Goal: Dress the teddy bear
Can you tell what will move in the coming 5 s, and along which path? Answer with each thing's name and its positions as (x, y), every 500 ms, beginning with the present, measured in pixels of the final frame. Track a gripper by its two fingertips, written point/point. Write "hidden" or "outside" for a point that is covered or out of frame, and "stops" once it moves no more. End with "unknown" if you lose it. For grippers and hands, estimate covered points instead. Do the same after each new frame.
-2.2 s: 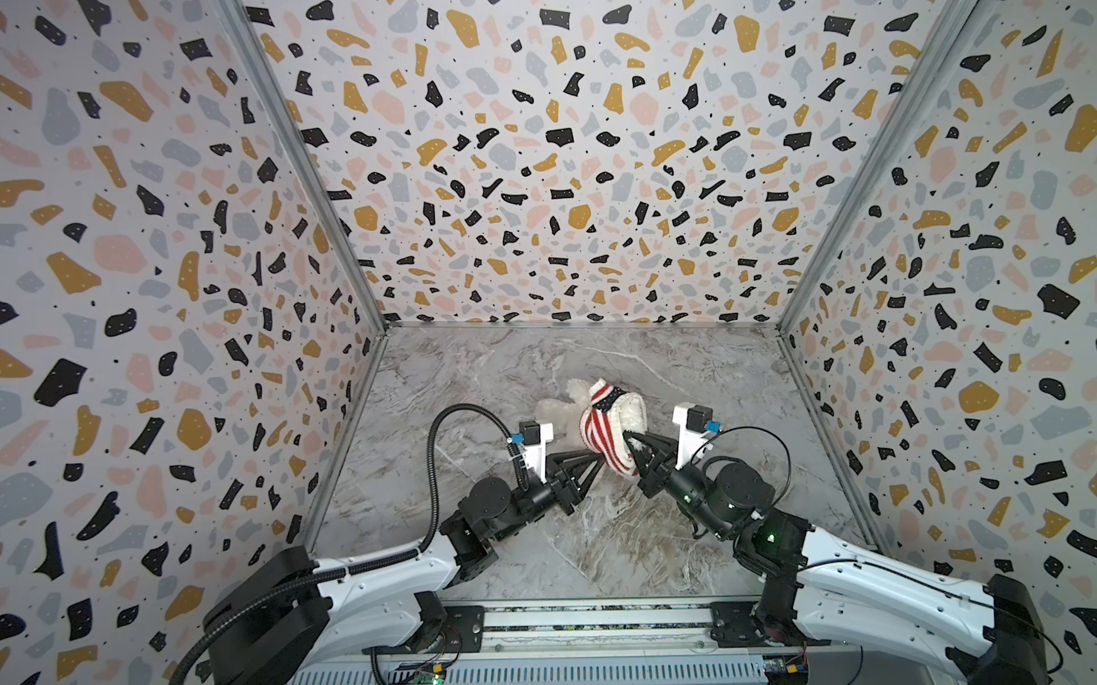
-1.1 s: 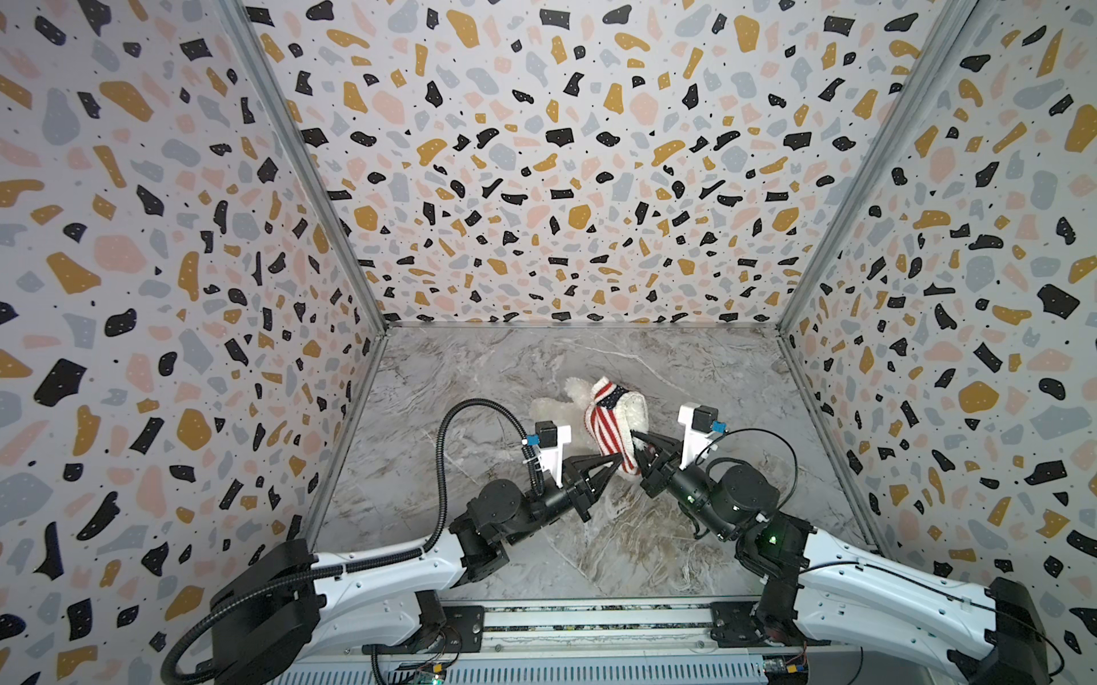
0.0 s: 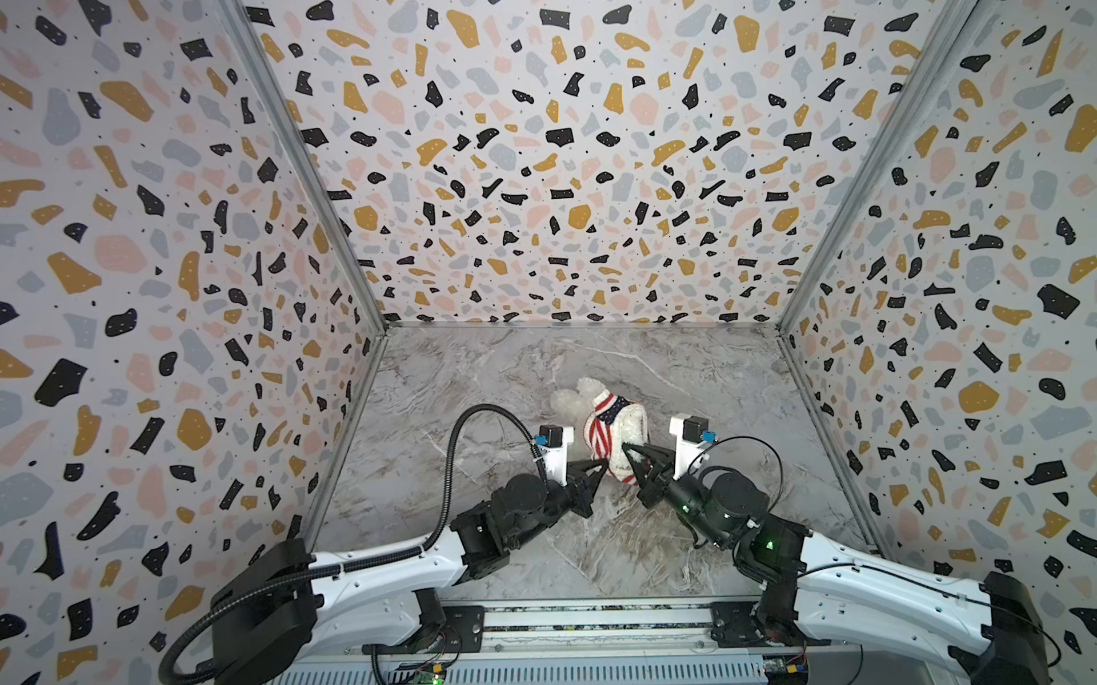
white teddy bear: (598, 423) (594, 430) (591, 443) (591, 456) stops
red and white striped sweater: (607, 433) (607, 434) (611, 445) (613, 454) (616, 456) (619, 461) stops
robot's left gripper: (605, 460)/(606, 460) (592, 463)/(606, 472) (560, 443)/(570, 447) (565, 438)/(568, 439) (596, 443)/(598, 444) (600, 447)/(602, 449) (561, 455)/(565, 457) (577, 463)/(585, 468) (584, 460)/(589, 463) (579, 456)/(584, 460) (589, 460)/(595, 464)
robot's right gripper: (624, 443)/(626, 442) (632, 440)/(633, 438) (628, 450)/(630, 448) (627, 456)/(628, 453) (627, 458)/(628, 455) (632, 466)/(633, 463) (638, 467)/(639, 464) (635, 467)/(636, 464) (636, 467)/(638, 464) stops

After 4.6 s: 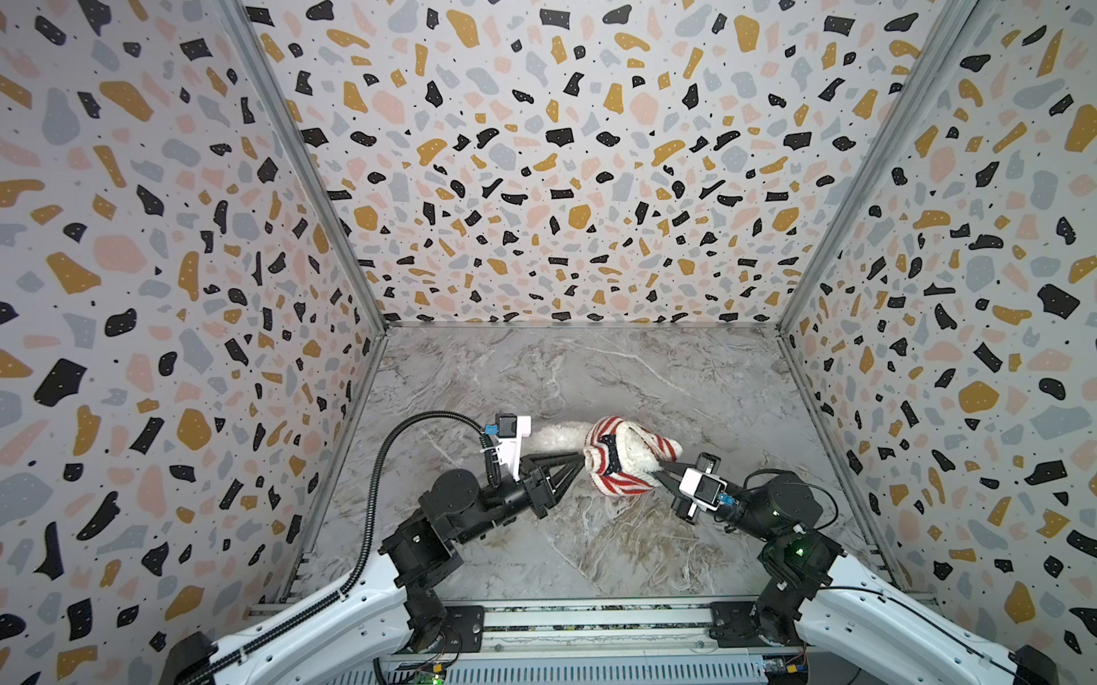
white teddy bear: (595, 452) (595, 452) (595, 457) (591, 466) (585, 478) (579, 489) (585, 483) (593, 472) (592, 462) (594, 454) (595, 449)
red and white striped sweater: (626, 457) (626, 457) (617, 462) (608, 469) (598, 478) (588, 486) (588, 479) (591, 467) (592, 453) (599, 446) (603, 445)
robot's left gripper: (580, 456)/(585, 460) (592, 461)/(597, 465) (572, 453)/(572, 453) (547, 452)/(548, 452) (552, 446)/(552, 446) (540, 456)/(540, 456) (552, 466)/(552, 466) (539, 467)/(553, 471) (535, 457)/(559, 470) (560, 420)/(584, 443) (579, 425)/(601, 455)
robot's right gripper: (642, 462)/(643, 459) (642, 461)/(643, 458) (643, 464)/(644, 461) (627, 491)/(628, 488) (593, 500)/(593, 496) (586, 527)/(586, 524) (596, 504)/(597, 501) (607, 461)/(608, 458) (610, 437)/(610, 433) (609, 434)/(609, 431) (604, 444)/(604, 441)

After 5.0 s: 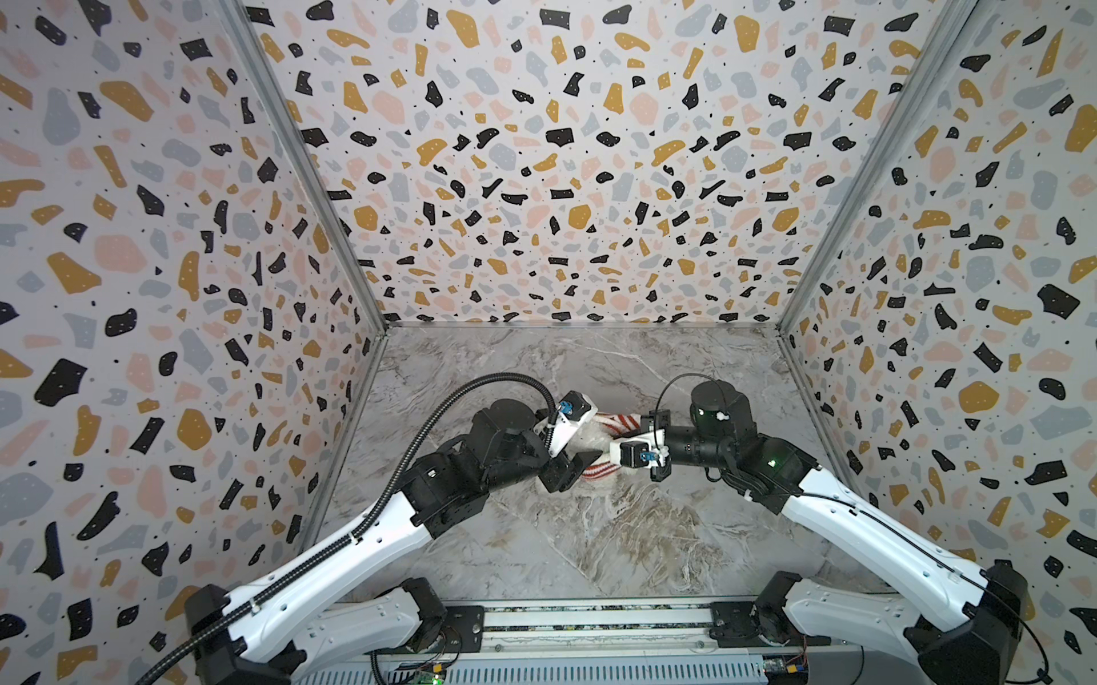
red and white striped sweater: (603, 445) (601, 450) (597, 446) (588, 435) stops
robot's left gripper: (579, 425)/(601, 455) (583, 432)/(595, 450) (588, 439)/(590, 440) (564, 427)/(566, 428) (559, 431)/(561, 433) (559, 437)/(561, 438) (561, 437)/(562, 438) (563, 439)/(564, 440) stops
robot's right gripper: (604, 444)/(604, 441) (600, 449)/(600, 446) (599, 443)/(599, 440) (613, 447)/(624, 423) (623, 463)/(631, 451) (601, 468)/(606, 458) (601, 460)/(605, 452) (597, 455)/(601, 447) (601, 445)/(601, 445) (616, 438)/(616, 438) (635, 434)/(635, 434)

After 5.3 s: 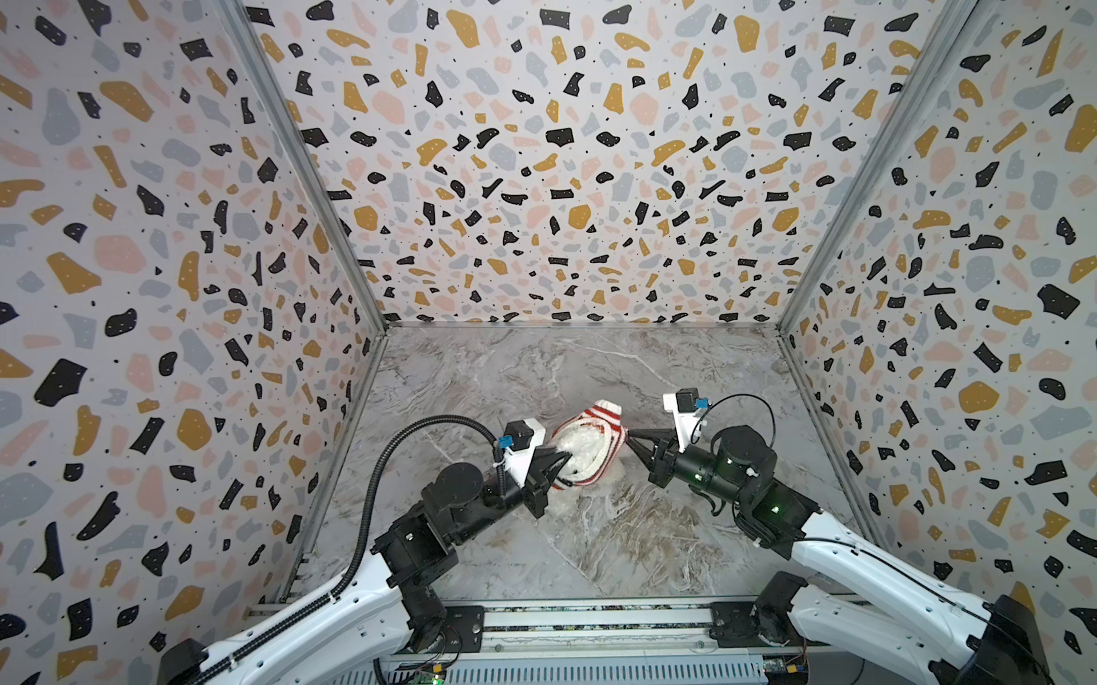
robot's right gripper: (625, 432)/(626, 432) (637, 413)/(637, 413) (635, 436)/(635, 436) (635, 446)/(635, 446) (636, 445)/(636, 445) (629, 454)/(629, 454) (612, 467)/(614, 463) (623, 468)/(635, 449) (621, 470)/(632, 446) (603, 463)/(615, 439) (602, 463)/(613, 442)

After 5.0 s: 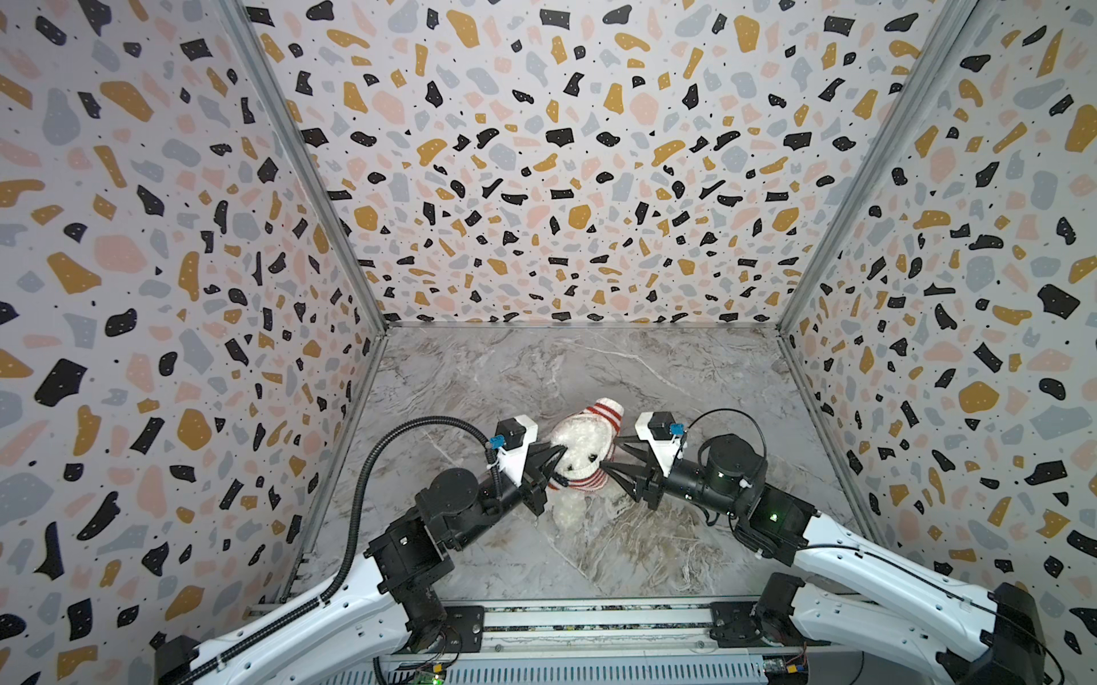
white teddy bear: (579, 456) (570, 449) (547, 433) (547, 440) (571, 457) (573, 462) (561, 471) stops
red and white striped sweater: (588, 444) (578, 435) (554, 420) (555, 428) (596, 454) (603, 464) (602, 476) (603, 476) (604, 473) (605, 471) (590, 480)
robot's left gripper: (564, 442)/(566, 444) (562, 440)/(564, 441) (536, 420)/(538, 421) (555, 447)/(557, 448) (594, 478)/(596, 479) (604, 487)/(606, 488) (612, 501)/(614, 502) (617, 509)/(618, 511) (617, 507)/(630, 517) (599, 475)/(620, 488) (561, 445)/(573, 449)
robot's right gripper: (602, 463)/(613, 442) (600, 460)/(603, 455) (616, 458)/(632, 431) (631, 441)/(647, 430) (624, 481)/(637, 476) (615, 487)/(625, 484) (611, 489)/(622, 489) (612, 494)/(621, 496) (621, 489)/(622, 489) (618, 479)/(619, 478) (601, 491)/(602, 489)

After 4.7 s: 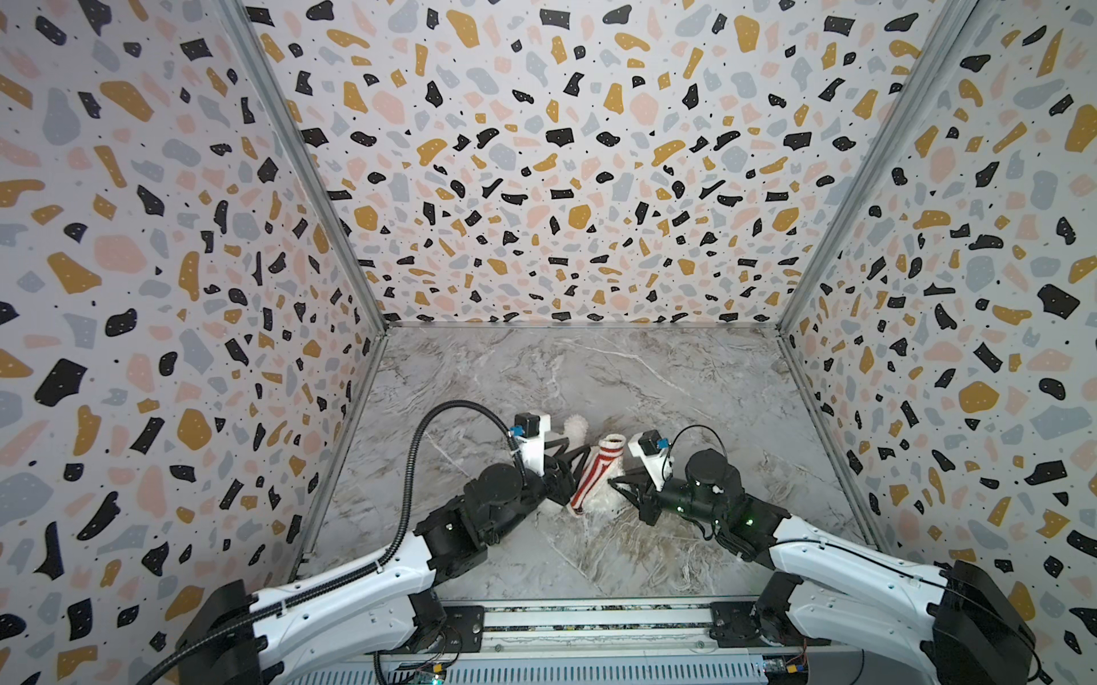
robot's left gripper: (571, 442)/(590, 450) (566, 465)/(572, 468) (559, 481)/(566, 485) (572, 507)/(578, 511) (576, 504)/(585, 511) (584, 506)/(585, 507) (560, 480)/(561, 480) (537, 473)/(538, 473) (553, 471)/(554, 471) (528, 464)/(528, 464) (555, 479)/(567, 486)
robot's right gripper: (608, 479)/(610, 477) (603, 489)/(604, 486) (609, 491)/(610, 488) (615, 487)/(616, 484) (614, 489)/(615, 486) (614, 487)/(615, 485) (619, 484)/(620, 481) (609, 501)/(610, 497) stops

